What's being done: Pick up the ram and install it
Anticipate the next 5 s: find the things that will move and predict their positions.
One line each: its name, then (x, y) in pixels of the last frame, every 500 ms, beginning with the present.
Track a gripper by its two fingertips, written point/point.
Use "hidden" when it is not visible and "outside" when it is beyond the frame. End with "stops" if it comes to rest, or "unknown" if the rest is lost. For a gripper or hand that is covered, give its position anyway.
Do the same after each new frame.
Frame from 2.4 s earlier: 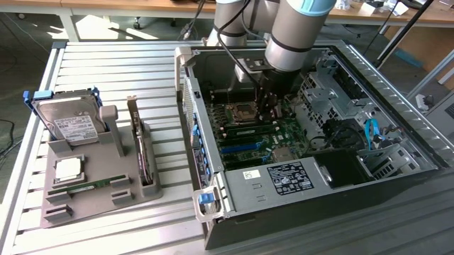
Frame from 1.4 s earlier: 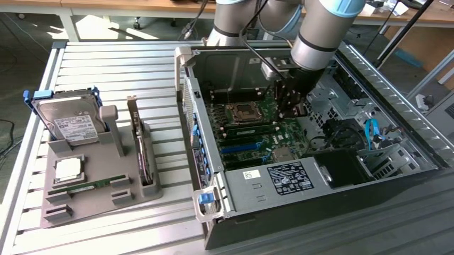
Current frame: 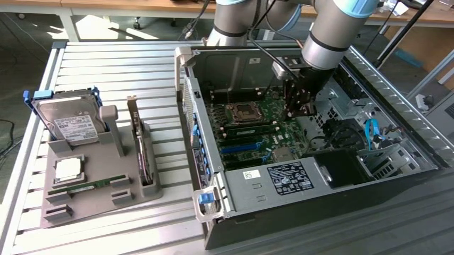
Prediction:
gripper: (287, 116)/(287, 117) (287, 116)/(287, 117) (284, 117)/(284, 117) (279, 118)/(279, 118) (277, 120)/(277, 120) stops

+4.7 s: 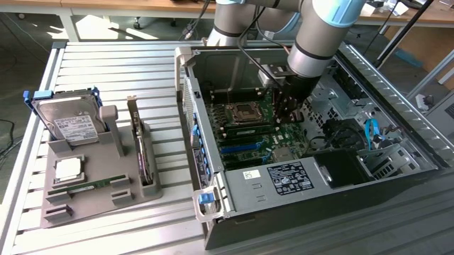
gripper: (276, 123)/(276, 123) (276, 123)/(276, 123) (276, 123)/(276, 123) (277, 120)/(277, 120) (269, 121)/(269, 121) (257, 123)/(257, 123) (254, 125)/(254, 125) (253, 127)/(253, 127) (252, 127)/(252, 127) (252, 127)/(252, 127) (254, 121)/(254, 122)

